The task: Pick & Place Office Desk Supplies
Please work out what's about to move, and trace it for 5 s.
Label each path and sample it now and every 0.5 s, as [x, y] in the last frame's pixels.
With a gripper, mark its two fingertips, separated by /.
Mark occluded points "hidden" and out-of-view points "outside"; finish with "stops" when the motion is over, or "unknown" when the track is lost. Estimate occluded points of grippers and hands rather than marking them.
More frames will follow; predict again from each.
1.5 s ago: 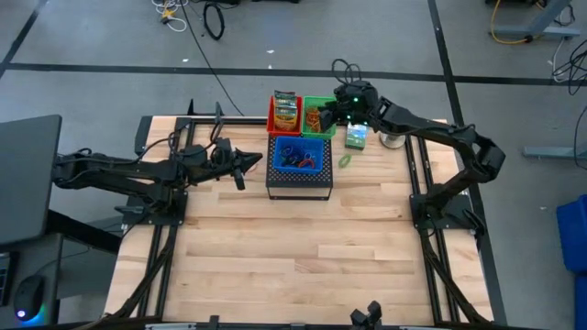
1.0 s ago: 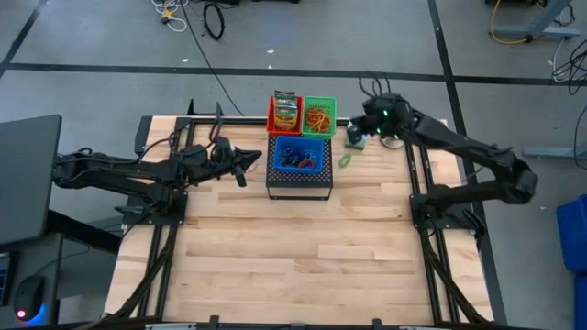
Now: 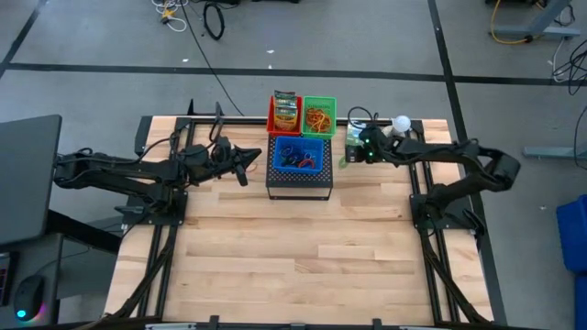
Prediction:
green elastic loop: [345, 161] hidden hidden hidden hidden [337, 160] [337, 160] [338, 159] [343, 158] [346, 162] [326, 150]
robot's left gripper: [261, 150]/[262, 150] [261, 150]/[262, 150] [261, 150]/[262, 150] [261, 150]/[261, 150] [255, 141]/[255, 141] stops
robot's right gripper: [353, 154]/[359, 154] [347, 158]/[353, 158] [346, 157]/[352, 158] [353, 162]/[354, 162] [355, 148]/[355, 148] [346, 139]/[346, 139] [350, 162]/[351, 161] [341, 166]/[346, 164] [344, 165]/[344, 164] [348, 172]/[349, 172] [323, 154]/[323, 154]

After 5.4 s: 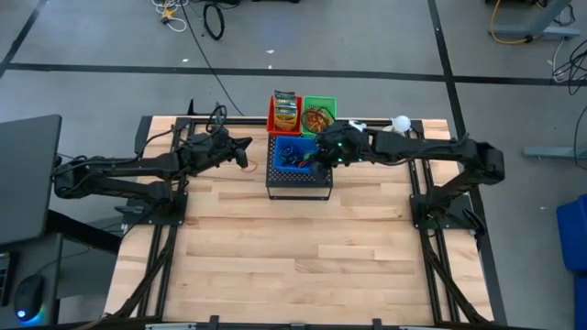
orange rubber band: [250, 166] [250, 166] hidden hidden hidden hidden [269, 150] [281, 146] [293, 145] [305, 128] [315, 115]
robot's left gripper: [252, 138]/[252, 139] [246, 148]/[246, 148] [238, 161]/[244, 162] [238, 165]/[243, 165] [239, 160]/[239, 160] [250, 146]/[250, 146] [265, 142]/[265, 142] [278, 137]/[278, 137] [289, 138]/[289, 138] [286, 136]/[287, 138] [277, 133]/[281, 138]
robot's right gripper: [307, 161]/[309, 159] [308, 149]/[315, 139] [329, 138]/[335, 131] [330, 137]/[336, 130] [332, 136]/[338, 129] [323, 145]/[328, 138] [314, 148]/[320, 138] [294, 150]/[298, 139] [293, 147]/[297, 138] [298, 138]/[298, 138] [321, 107]/[321, 107]

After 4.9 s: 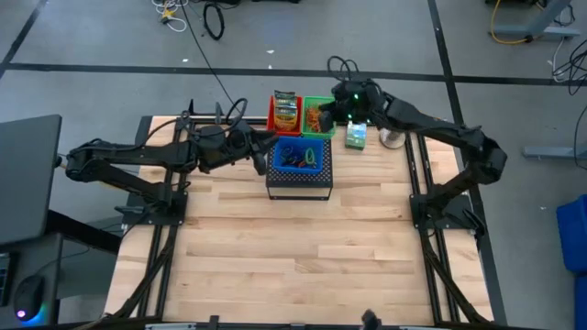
orange rubber band: [315, 115] [316, 115] [317, 116] [318, 116] [318, 116] [318, 116] [318, 116] [318, 116] [318, 116] [321, 122] [322, 125]
green and yellow battery pack: [356, 135] [356, 135] [356, 135] [356, 135] [355, 135] [355, 150] [357, 158] [359, 153] [361, 176] [361, 181] [360, 183]
robot's right gripper: [318, 109]/[318, 109] [322, 109]/[328, 106] [355, 103]/[358, 102] [356, 124]/[356, 124] [356, 129]/[356, 129] [357, 153]/[357, 153] [359, 169]/[359, 169] [358, 142]/[358, 142] [361, 165]/[361, 165] [359, 185]/[359, 185] [346, 155]/[346, 155]

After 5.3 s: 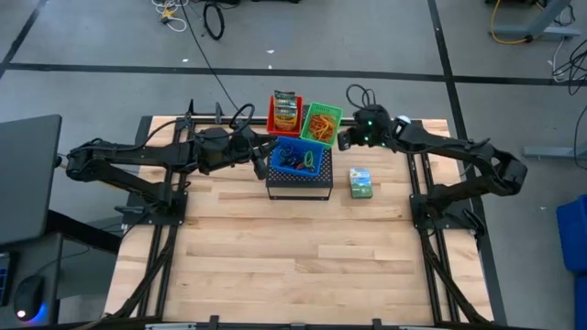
green and yellow battery pack: [360, 183] [360, 183] [360, 183] [360, 183] [360, 183] [360, 184] [360, 185] [358, 191] [351, 208] [337, 223] [293, 231]
robot's left gripper: [277, 136]/[280, 142] [277, 136]/[280, 142] [277, 137]/[280, 142] [276, 137]/[280, 143] [277, 139]/[281, 145] [278, 141]/[281, 147] [279, 142]/[282, 148] [278, 143]/[281, 148] [280, 150]/[282, 155] [278, 176]/[278, 176] [278, 180]/[278, 180]
robot's right gripper: [341, 135]/[342, 135] [332, 129]/[332, 129] [333, 123]/[333, 123] [342, 126]/[345, 124] [364, 170]/[365, 168] [356, 175]/[360, 167] [358, 181]/[360, 174] [361, 180]/[361, 180] [362, 185]/[362, 185] [338, 214]/[338, 214] [294, 230]/[293, 230]

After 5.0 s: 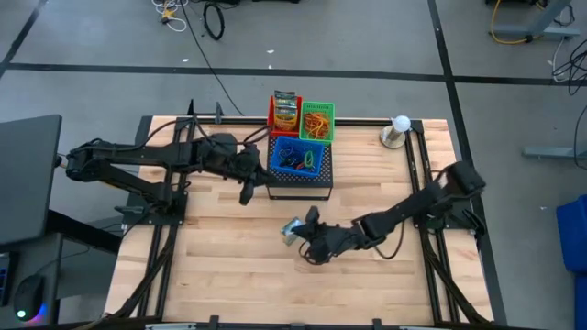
robot's left gripper: [278, 180]/[278, 180] [276, 182]/[276, 182] [274, 184]/[274, 184] [270, 217]/[270, 217] [276, 235]/[277, 235] [285, 242]/[285, 242] [292, 246]/[292, 246] [285, 249]/[285, 250] [274, 238]/[274, 238] [270, 220]/[270, 220] [272, 218]/[270, 228]
robot's right gripper: [294, 230]/[293, 230] [290, 238]/[289, 238] [292, 242]/[290, 235] [304, 234]/[304, 227] [302, 238]/[302, 238] [298, 227]/[298, 227] [294, 223]/[294, 223] [306, 250]/[309, 244] [285, 252]/[299, 237] [291, 246]/[300, 236] [290, 250]/[295, 243]

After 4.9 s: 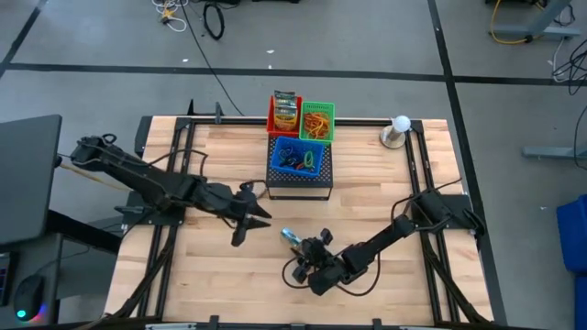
green and yellow battery pack: [293, 240] [284, 233] [282, 232] [283, 226] [280, 223] [276, 223] [269, 216] [263, 209] [260, 201] [257, 184] [256, 181]
robot's left gripper: [272, 217]/[271, 224] [277, 224]/[272, 242] [271, 211]/[270, 229] [277, 216]/[275, 233] [274, 213]/[272, 222] [267, 213]/[266, 219] [268, 206]/[267, 212] [254, 187]/[252, 202] [252, 184]/[248, 200] [252, 181]/[249, 195] [242, 168]/[241, 174]
robot's right gripper: [291, 248]/[297, 241] [284, 241]/[288, 234] [281, 237]/[285, 229] [280, 229]/[284, 221] [278, 226]/[282, 218] [280, 229]/[286, 216] [281, 225]/[283, 219] [273, 213]/[276, 206] [270, 200]/[273, 194] [268, 190]/[271, 184] [269, 186]/[273, 177]

